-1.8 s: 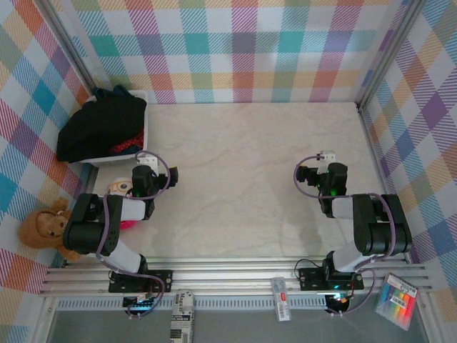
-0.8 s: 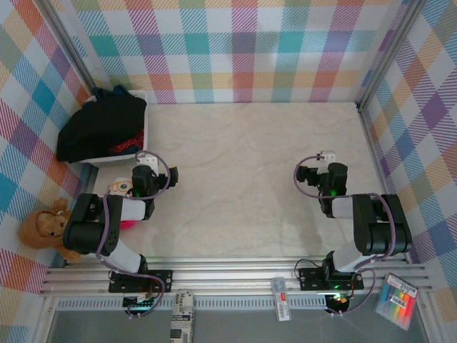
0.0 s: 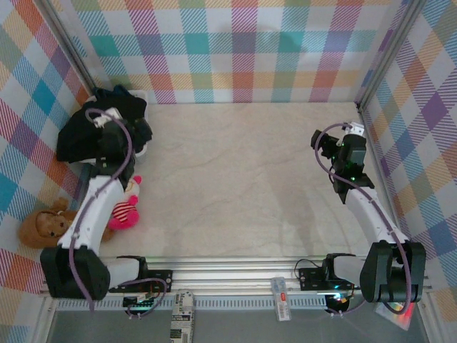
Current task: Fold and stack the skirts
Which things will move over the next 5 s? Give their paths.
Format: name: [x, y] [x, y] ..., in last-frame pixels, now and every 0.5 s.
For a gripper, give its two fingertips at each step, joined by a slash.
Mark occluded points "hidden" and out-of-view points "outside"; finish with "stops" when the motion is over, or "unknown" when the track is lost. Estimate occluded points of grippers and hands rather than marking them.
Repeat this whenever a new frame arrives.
black skirt: [102, 128] [102, 128] [105, 125] [207, 139] [280, 180] [278, 182] [267, 180] [261, 178] [257, 178] [250, 177] [239, 179]
robot's left gripper: [113, 137]/[138, 124] [103, 134]/[125, 121] [120, 125]/[121, 124] [202, 114]/[203, 114] [230, 163]/[249, 172] [218, 159]/[240, 155] [221, 168]/[242, 161] [208, 168]/[229, 159] [215, 171]/[229, 164] [218, 153]/[237, 146] [232, 158]/[251, 154]
robot's right gripper: [321, 132]/[345, 140] [329, 134]/[352, 147] [323, 136]/[346, 147] [312, 137]/[332, 149] [300, 147]/[319, 159] [311, 175]/[329, 191] [295, 189]/[311, 201] [276, 170]/[297, 180] [280, 181]/[299, 186] [287, 191]/[290, 191] [242, 191]/[243, 191]

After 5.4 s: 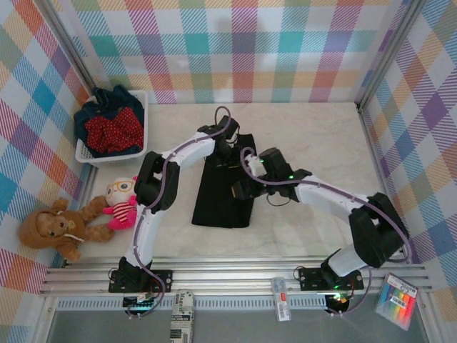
black skirt: [227, 182] [228, 182] [229, 181] [230, 179] [231, 179] [230, 179] [230, 179] [230, 179] [231, 175] [236, 154] [241, 134]
robot's left gripper: [236, 165]/[236, 164] [238, 171]/[239, 171] [236, 176]/[236, 176] [242, 170]/[248, 171] [207, 165]/[228, 174] [203, 174]/[219, 184] [206, 176]/[221, 187] [214, 178]/[227, 192] [222, 185]/[225, 188] [203, 151]/[203, 151] [196, 103]/[197, 103]
robot's right gripper: [234, 190]/[245, 187] [264, 163]/[277, 171] [254, 153]/[258, 154] [255, 173]/[255, 174] [277, 167]/[285, 177] [275, 165]/[280, 171] [281, 169]/[281, 169] [281, 169]/[281, 169] [281, 168]/[282, 169] [288, 144]/[288, 144] [289, 87]/[289, 87]

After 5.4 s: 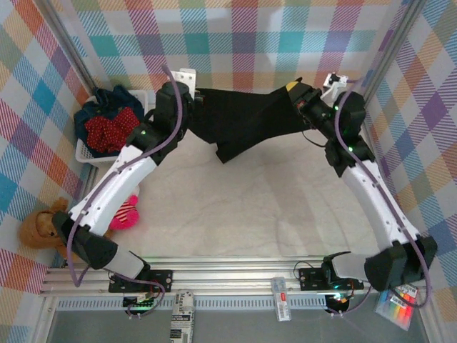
black skirt: [246, 118] [249, 133] [237, 156] [239, 163] stops
robot's left gripper: [193, 92]/[193, 92] [181, 71]/[181, 71] [207, 102]/[214, 103] [199, 128]/[223, 124] [200, 192]/[221, 180] [207, 200]/[225, 185] [197, 208]/[214, 192] [188, 205]/[207, 190] [191, 208]/[210, 194] [185, 218]/[202, 201] [185, 218]/[201, 201]
robot's right gripper: [288, 85]/[288, 85] [298, 90]/[298, 90] [274, 115]/[281, 124] [258, 131]/[273, 143] [267, 161]/[284, 175] [263, 180]/[281, 193] [267, 182]/[286, 195] [277, 180]/[297, 192] [291, 195]/[304, 207] [287, 191]/[294, 199] [288, 192]/[291, 197]

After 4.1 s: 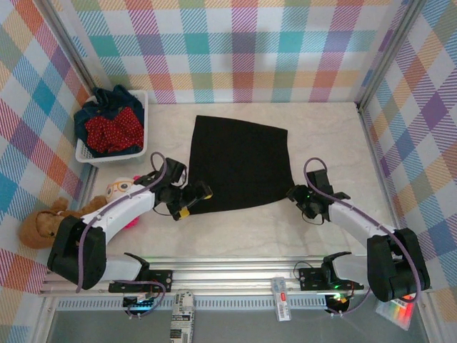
black skirt: [239, 164] [239, 164] [239, 164] [238, 164] [238, 164] [238, 163] [238, 160] [239, 153] [239, 146] [237, 145] [236, 144]
robot's left gripper: [189, 212]/[208, 196] [185, 218]/[201, 201] [186, 219]/[201, 202] [189, 217]/[201, 202] [186, 212]/[197, 201] [187, 213]/[199, 203] [196, 207]/[199, 204] [194, 180]/[194, 179] [199, 129]/[199, 129] [196, 129]/[196, 129] [195, 127]/[200, 125]
robot's right gripper: [291, 196]/[301, 206] [288, 190]/[294, 197] [288, 193]/[290, 195] [288, 192]/[288, 192] [287, 192]/[287, 192] [287, 191]/[287, 192] [287, 193]/[287, 193] [292, 181]/[292, 181] [295, 142]/[295, 143] [288, 133]/[288, 133] [280, 130]/[282, 132]

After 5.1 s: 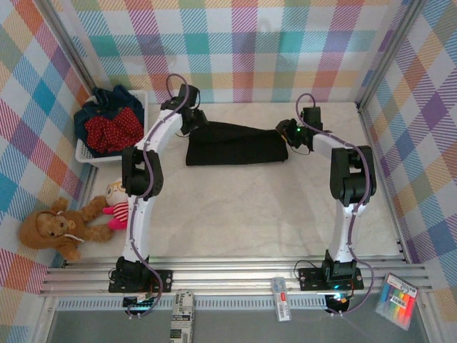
black skirt: [236, 144] [236, 144] [236, 141] [236, 143] [236, 156] [237, 166] [238, 166] [242, 164] [248, 164] stops
robot's left gripper: [190, 128]/[201, 122] [202, 134]/[220, 123] [212, 135]/[228, 124] [210, 135]/[225, 124] [208, 155]/[223, 143] [220, 151]/[234, 136] [220, 145]/[234, 131] [215, 143]/[231, 132] [214, 141]/[231, 130] [213, 149]/[231, 137] [240, 177]/[256, 172]
robot's right gripper: [278, 128]/[283, 134] [262, 122]/[273, 135] [255, 127]/[267, 141] [255, 128]/[267, 142] [255, 148]/[268, 161] [245, 138]/[256, 152] [242, 132]/[252, 148] [260, 131]/[269, 146] [277, 136]/[288, 152] [276, 151]/[290, 167] [290, 174]/[305, 191]

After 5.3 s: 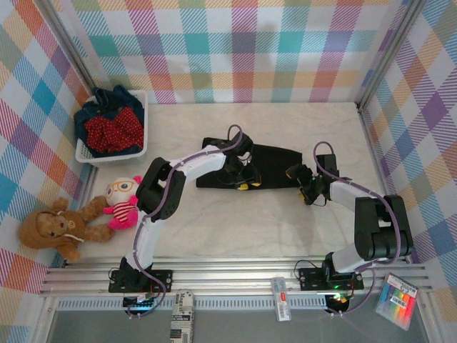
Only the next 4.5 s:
black skirt: [248, 165] [248, 167] [248, 167] [249, 167] [250, 168] [249, 166] [239, 164] [231, 164] [226, 164] [227, 165]
robot's left gripper: [247, 187]/[257, 184] [246, 193]/[255, 191] [246, 193]/[255, 191] [246, 193]/[256, 191] [226, 169]/[237, 163] [209, 179]/[218, 173] [209, 181]/[217, 176] [209, 180]/[216, 174] [202, 180]/[209, 174] [197, 173]/[203, 168]
robot's right gripper: [288, 175]/[299, 193] [291, 178]/[298, 193] [289, 176]/[295, 189] [290, 180]/[294, 189] [295, 184]/[295, 185] [296, 180]/[296, 181] [258, 150]/[259, 149] [229, 173]/[229, 173] stops

